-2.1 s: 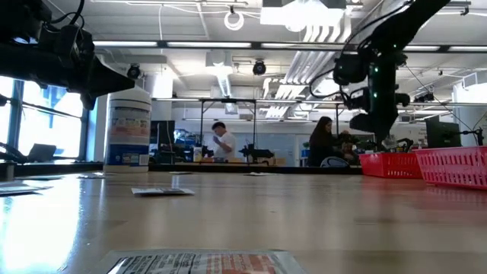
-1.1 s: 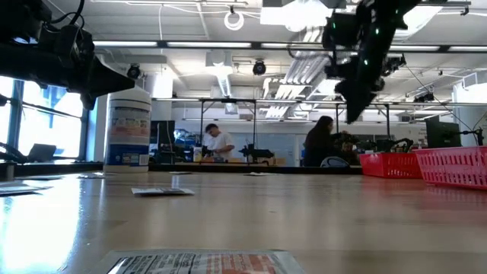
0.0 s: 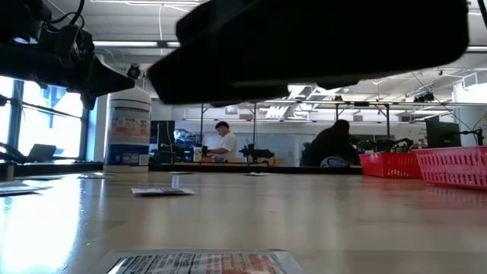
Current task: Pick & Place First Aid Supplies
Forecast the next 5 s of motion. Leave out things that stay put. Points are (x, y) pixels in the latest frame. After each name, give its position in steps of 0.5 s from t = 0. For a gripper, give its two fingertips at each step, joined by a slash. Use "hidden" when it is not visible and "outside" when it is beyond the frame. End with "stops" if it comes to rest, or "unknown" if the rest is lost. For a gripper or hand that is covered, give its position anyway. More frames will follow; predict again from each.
orange-printed foil packet: (196, 268) (232, 257) (364, 211) (358, 205) (361, 205) (357, 205) (353, 205) (353, 205) (355, 205) stops
robot's right gripper: (207, 53)/(155, 79) (248, 272)/(208, 254) (354, 207)/(327, 201) (391, 155)/(361, 153) (420, 216)/(386, 209) (397, 232)/(389, 230) (383, 219)/(381, 218) (381, 197)/(355, 192) (347, 186)/(328, 181) (326, 201)/(315, 195) (338, 239)/(330, 231)

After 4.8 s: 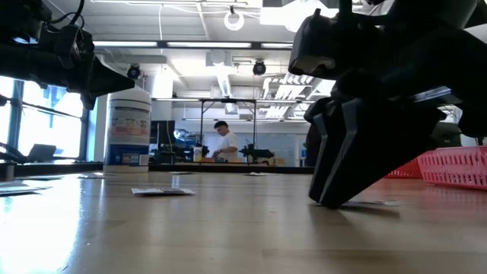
orange-printed foil packet: (356, 203) (360, 202) (360, 201) (352, 142) (368, 113) (384, 139) hidden hidden hidden hidden hidden
robot's right gripper: (330, 226)/(319, 217) (337, 238)/(331, 233) (330, 225)/(330, 225) (315, 138)/(315, 138) (358, 116)/(358, 116) (378, 140)/(378, 140) (378, 147)/(382, 143) (303, 126)/(307, 126) (257, 159)/(260, 158) (254, 174)/(256, 173) (268, 184)/(268, 182)

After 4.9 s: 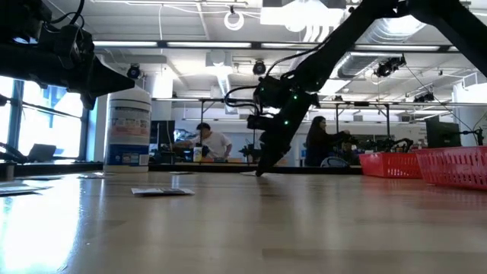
flat first aid packet: (254, 174) (247, 181) (247, 183) (247, 183) (247, 182) (250, 182) (256, 183) (252, 184) stops
robot's right gripper: (263, 181)/(263, 180) (273, 197)/(266, 195) (265, 174)/(262, 170) (245, 168)/(249, 165) (248, 193)/(253, 190) (257, 191)/(258, 191) (254, 182)/(254, 182) (260, 183)/(261, 183) (271, 188)/(273, 186) (268, 178)/(265, 175) (273, 205)/(268, 201)

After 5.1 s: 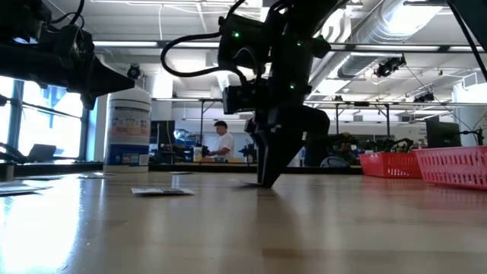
flat first aid packet: (250, 183) (248, 181) (319, 134) (420, 116) hidden hidden hidden hidden hidden hidden hidden
square white wipe packet: (162, 191) (162, 191) (162, 191) (162, 191) (162, 191) (162, 191) (162, 191) (162, 191) (162, 191) (162, 191) (204, 193)
robot's right gripper: (274, 206)/(269, 202) (272, 205)/(271, 204) (332, 136)/(332, 136) (453, 104)/(453, 104) (475, 133)/(475, 133) (485, 156)/outside (412, 113)/(415, 113) (284, 97)/(284, 100) (173, 135)/(172, 136) (146, 181)/(146, 179) (217, 199)/(213, 196)

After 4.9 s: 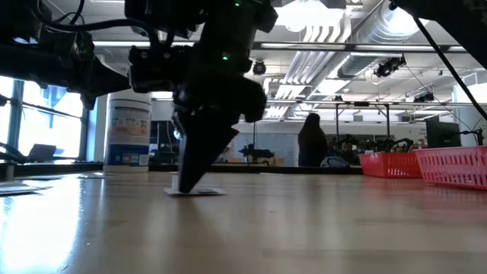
square white wipe packet: (195, 192) (243, 196) (237, 194) (237, 194) (239, 192) (252, 160) (320, 112) (421, 104) hidden hidden hidden
robot's right gripper: (200, 200)/(198, 197) (248, 200)/(234, 195) (235, 188)/(222, 182) (239, 218)/(225, 210) (233, 218)/(227, 213) (228, 195)/(228, 194) (305, 90)/(305, 91) (427, 117)/(427, 117) (451, 159)/(451, 158) (383, 100)/(385, 101) (295, 108)/(299, 109)

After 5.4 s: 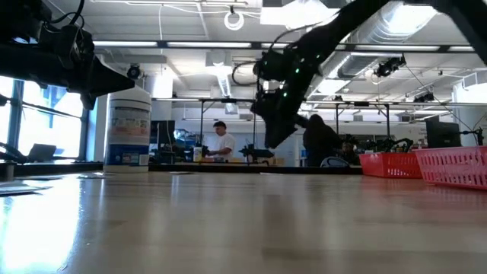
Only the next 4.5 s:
small white ointment packet: (269, 174) (269, 174) (268, 176) (256, 182) (243, 189) (243, 195) (243, 200) (246, 183) (249, 160) (251, 147)
robot's right gripper: (267, 147)/(272, 148) (267, 173)/(272, 173) (275, 181)/(279, 181) (260, 191)/(261, 189) (260, 206)/(251, 200) (200, 177)/(199, 170) (216, 208)/(221, 196) (247, 245)/(248, 239) (240, 213)/(240, 213) (252, 103)/(252, 103)

